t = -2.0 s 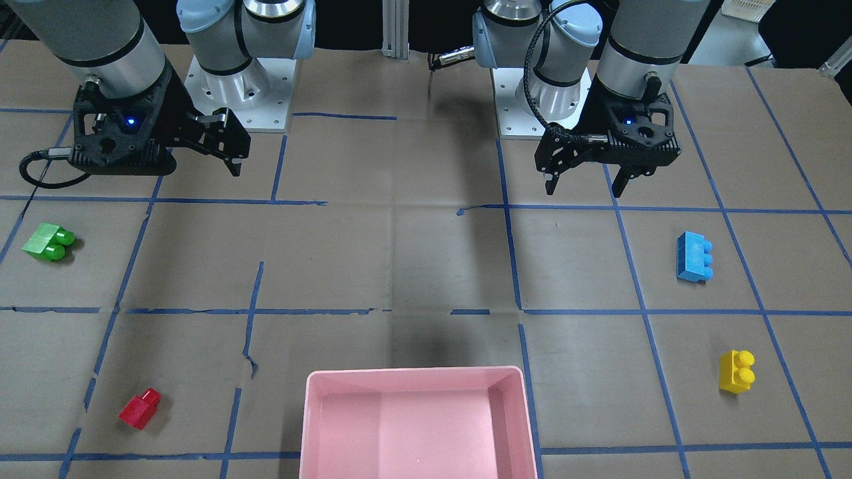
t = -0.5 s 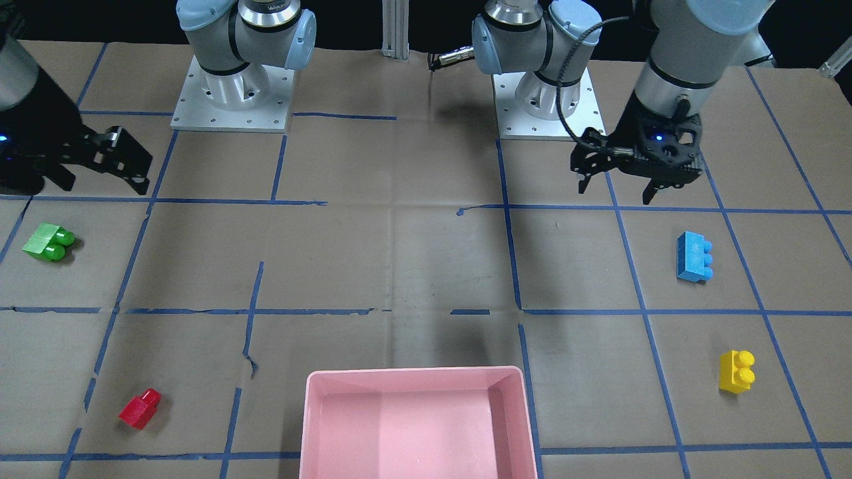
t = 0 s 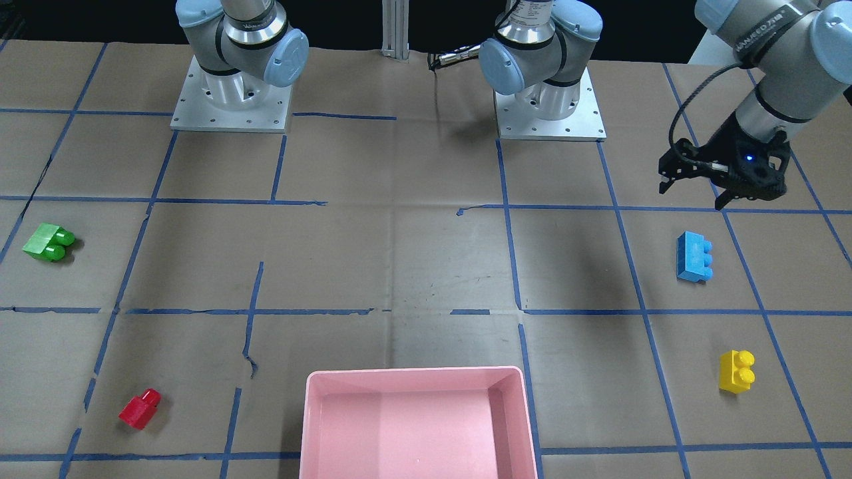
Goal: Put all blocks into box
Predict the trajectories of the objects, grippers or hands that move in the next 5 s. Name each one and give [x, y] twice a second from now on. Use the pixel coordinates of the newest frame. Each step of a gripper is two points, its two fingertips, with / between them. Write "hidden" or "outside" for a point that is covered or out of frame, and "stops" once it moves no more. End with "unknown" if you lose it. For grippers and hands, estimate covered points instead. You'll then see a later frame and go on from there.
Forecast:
blue block: [694, 257] [694, 257] [694, 257] [694, 257] [686, 263] [679, 269] [640, 301] [539, 386] [459, 429] [406, 457] [407, 454]
green block: [49, 242] [49, 242] [49, 242] [49, 242] [49, 243] [48, 243] [48, 243] [49, 242] [49, 241] [43, 244] [26, 255]
robot's left gripper: [712, 209]/[661, 194] [748, 249]/[701, 231] [739, 256]/[697, 240] [716, 257]/[678, 242] [711, 262]/[681, 252] [714, 263]/[684, 256] [651, 283]/[619, 279] [551, 367]/[515, 367] [450, 444]/[410, 447] [422, 451]/[382, 450] [463, 453]/[409, 446]
robot's right gripper: outside outside [26, 226]/outside [56, 236]/[11, 227] [64, 239]/[23, 229] [68, 240]/[28, 230] [69, 245]/[31, 232] [67, 250]/[34, 239] [68, 251]/[37, 240] [63, 250]/[38, 241] [18, 258]/outside

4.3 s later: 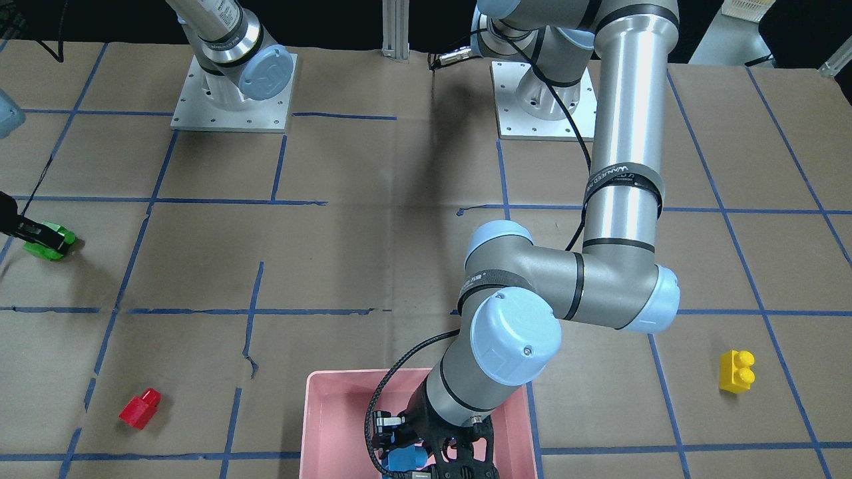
green block: [49, 241] [32, 251] [14, 262] [43, 287] [211, 343] [315, 402] [355, 441] [351, 440] stops
yellow block: [736, 370] [736, 370] [736, 370] [736, 370] [736, 370] [736, 370] [737, 372] [739, 377] [668, 402] [560, 437] [487, 460]
robot's left gripper: [422, 451]/[382, 452] [441, 454]/[393, 448] [553, 424]/[494, 413] [701, 356]/[647, 340] [759, 351]/[708, 335] [766, 370]/[716, 354] [753, 367]/[713, 354] [745, 367]/[727, 361] [718, 380]/[698, 376] [594, 408]/[575, 410] [451, 461]/[430, 468]
robot's right gripper: [66, 250]/[41, 241] [38, 255]/[10, 246] outside [62, 290]/[15, 288] [245, 334]/[198, 337] [356, 397]/[313, 402] [391, 437]/[351, 441] [416, 436]/[360, 438] [377, 423]/[314, 421] [210, 425]/[143, 413] [144, 422]/[91, 396]

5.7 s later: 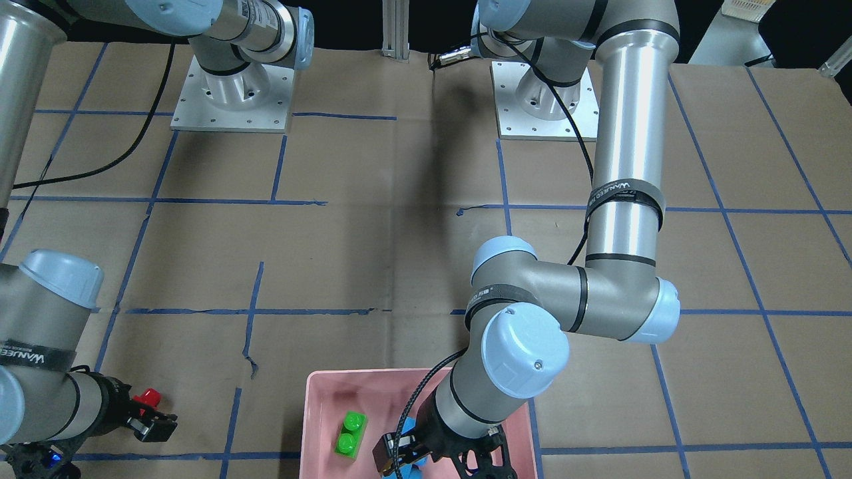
red block: [140, 407] [135, 410] [120, 418] [105, 426] hidden hidden hidden hidden [334, 475] stops
robot's left gripper: [432, 457]/[387, 469] [534, 423]/[479, 425] [621, 319]/[561, 316] [599, 226]/[542, 221] [594, 215]/[537, 209] [601, 219]/[544, 214] stops
robot's right gripper: [171, 421]/[129, 392] [165, 409]/[132, 386] [156, 403]/[139, 390] [136, 416]/[120, 405] [168, 440]/[147, 429] [326, 446]/[302, 436] [393, 462]/[360, 452] [408, 459]/[345, 443] [324, 413]/[251, 409] [229, 310]/[152, 311] [230, 201]/[159, 200]

